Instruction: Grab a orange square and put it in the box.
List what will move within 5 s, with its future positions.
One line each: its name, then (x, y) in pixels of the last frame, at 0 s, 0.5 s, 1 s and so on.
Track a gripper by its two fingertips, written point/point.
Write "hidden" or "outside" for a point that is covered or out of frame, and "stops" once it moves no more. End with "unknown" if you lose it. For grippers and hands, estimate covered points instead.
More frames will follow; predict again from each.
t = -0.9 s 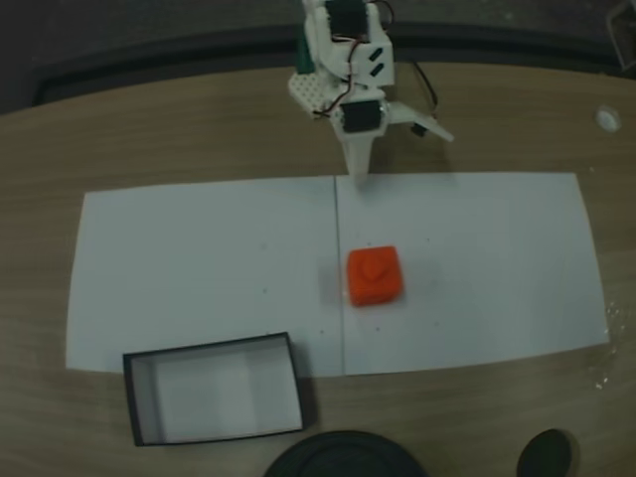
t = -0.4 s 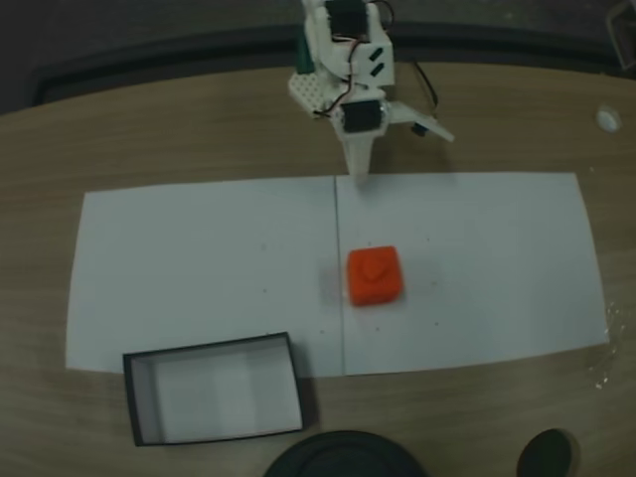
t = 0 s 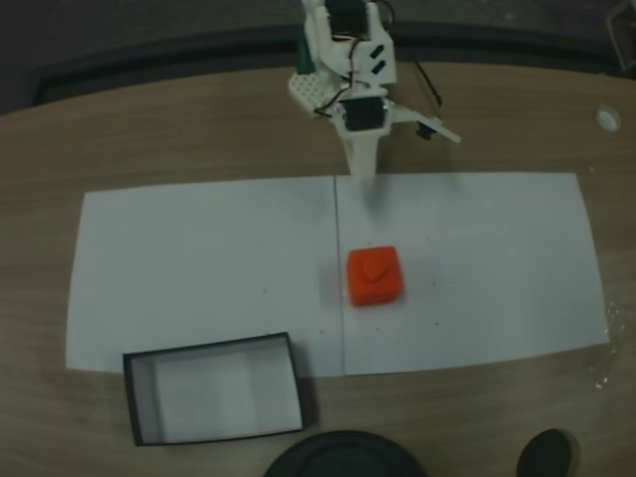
orange square block: (375, 275) (375, 275) (375, 275) (374, 274) (362, 279) (317, 315) (255, 367) (235, 389) (246, 383) stops
gripper: (371, 204)/(369, 203) (384, 184)/(374, 180) (402, 268)/(383, 220) (372, 290)/(362, 235) (374, 301)/(369, 278) (275, 340)/(279, 319) (198, 404)/(208, 380) (218, 421)/(226, 396) (225, 399)/(240, 349) (200, 329)/(200, 329) (384, 98)/(384, 98)

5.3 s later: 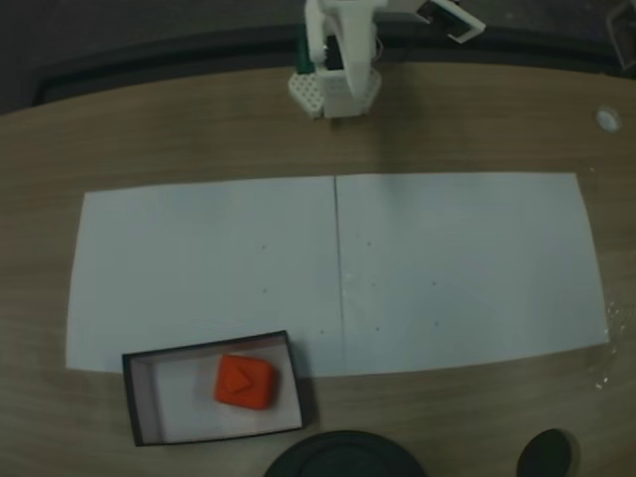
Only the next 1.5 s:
gripper: (367, 84)/(367, 84) (363, 77)/(363, 77) (361, 158)/(361, 158) (358, 194)/(358, 194)

